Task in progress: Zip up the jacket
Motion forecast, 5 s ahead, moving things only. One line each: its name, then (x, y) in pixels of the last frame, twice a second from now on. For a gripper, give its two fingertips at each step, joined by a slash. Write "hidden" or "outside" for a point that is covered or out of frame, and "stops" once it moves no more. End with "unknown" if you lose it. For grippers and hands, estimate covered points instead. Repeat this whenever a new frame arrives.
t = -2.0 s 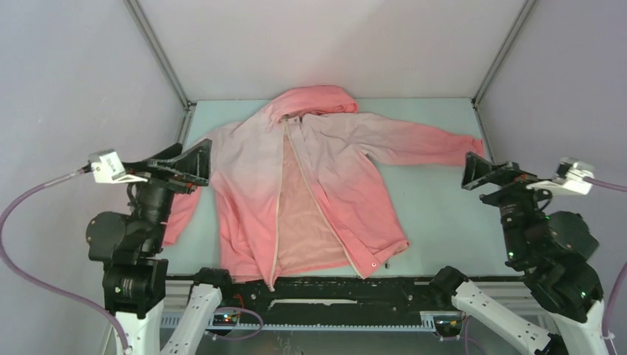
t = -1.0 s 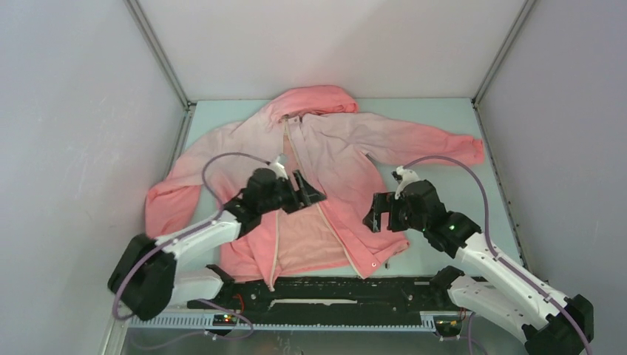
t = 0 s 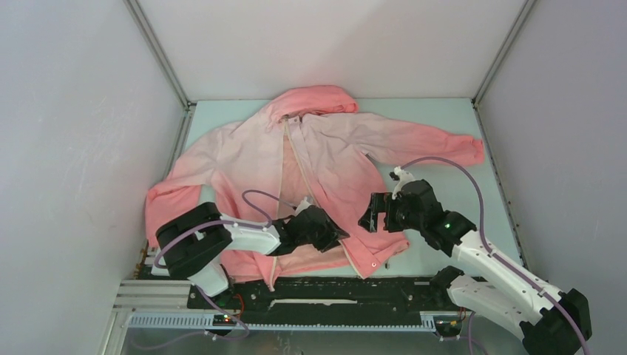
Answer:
robot's left gripper: (341, 240)/(348, 234) (340, 216)/(340, 216) (336, 207)/(336, 207) (334, 204)/(334, 204) (333, 203)/(333, 203) (332, 202)/(332, 202) (315, 212)/(330, 207) (320, 236)/(328, 235) (331, 230)/(331, 230) stops
robot's right gripper: (360, 222)/(383, 220) (353, 233)/(372, 231) (342, 247)/(356, 243) (336, 235)/(355, 227) (327, 231)/(348, 223) (327, 230)/(339, 226) (328, 219)/(328, 219) (329, 221)/(329, 221) (334, 225)/(345, 222) (331, 241)/(342, 236) (330, 240)/(334, 237)

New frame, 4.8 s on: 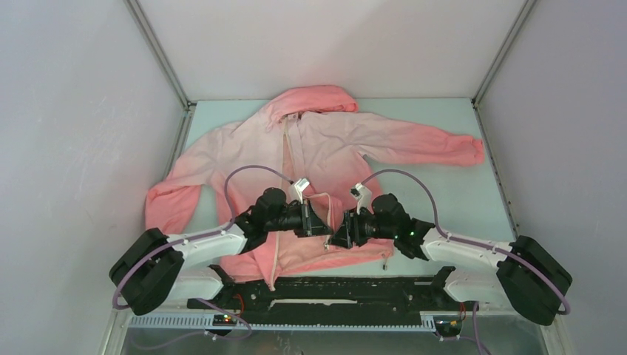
robot's left gripper: (333, 231)/(333, 231) (333, 231)/(333, 231) (325, 227)/(334, 226) (263, 243)/(278, 240) (266, 248)/(272, 249) (284, 224)/(284, 224) (293, 208)/(312, 206) (299, 218)/(312, 228) (322, 219)/(325, 235) (319, 227)/(322, 240) (322, 223)/(327, 236)
robot's right gripper: (329, 241)/(336, 238) (329, 239)/(331, 238) (332, 237)/(332, 237) (334, 237)/(334, 237) (335, 240)/(335, 240) (336, 243)/(336, 243) (337, 242)/(337, 242) (339, 237)/(339, 237) (354, 231)/(354, 231) (362, 226)/(362, 226) (362, 225)/(362, 225)

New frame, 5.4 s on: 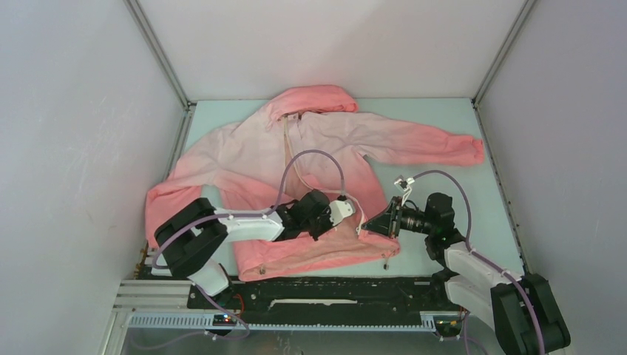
robot's left gripper: (327, 225)/(328, 227) (318, 225)/(318, 225) (313, 237)/(313, 237) stops
robot's right gripper: (362, 225)/(362, 225) (346, 232)/(346, 232) (333, 233)/(333, 233) (330, 240)/(330, 240) stops

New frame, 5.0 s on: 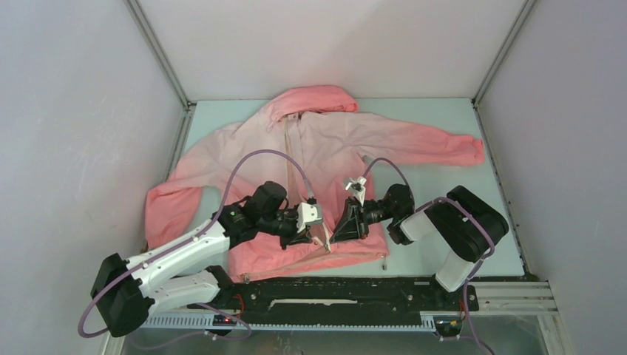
robot's left gripper: (312, 241)/(312, 241) (312, 240)/(312, 240) (313, 242)/(313, 242) (313, 244)/(313, 244) (312, 247)/(312, 247) (310, 249)/(310, 249) (298, 213)/(307, 233) (307, 229)/(322, 237) (303, 238)/(315, 240) stops
robot's right gripper: (328, 239)/(328, 239) (328, 239)/(328, 239) (328, 239)/(328, 239) (326, 239)/(326, 239) (321, 237)/(321, 237) (315, 235)/(315, 235) (313, 235)/(313, 235) stops

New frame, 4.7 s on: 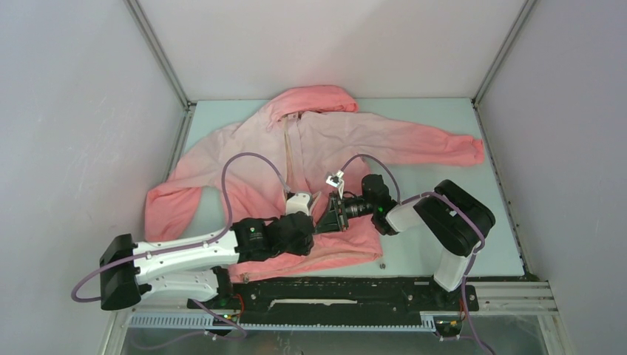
robot's right gripper: (312, 230)/(312, 230) (312, 230)/(312, 230) (312, 230)/(312, 230) (312, 230)/(312, 230) (312, 230)/(312, 230) (312, 230)/(312, 230) (319, 228)/(325, 224) (325, 254)/(334, 249) (310, 255)/(316, 251) (305, 250)/(309, 247) (304, 249)/(308, 246)

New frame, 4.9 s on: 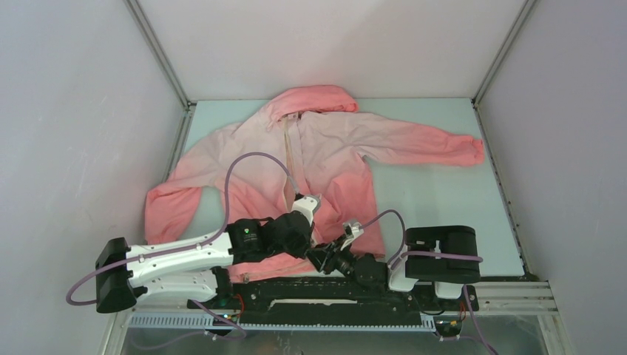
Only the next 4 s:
robot's left gripper: (310, 244)/(310, 244) (308, 242)/(308, 242) (297, 235)/(297, 235) (278, 185)/(278, 185) (268, 124)/(268, 124) (270, 88)/(270, 88) (262, 81)/(271, 85) (250, 104)/(276, 108) (208, 127)/(240, 136)
robot's right gripper: (304, 249)/(308, 246) (305, 250)/(305, 250) (310, 256)/(310, 256) (307, 265)/(307, 265) (306, 267)/(306, 267) (312, 261)/(312, 261) (302, 267)/(315, 254) (328, 240)/(351, 228) (424, 174)/(454, 170)

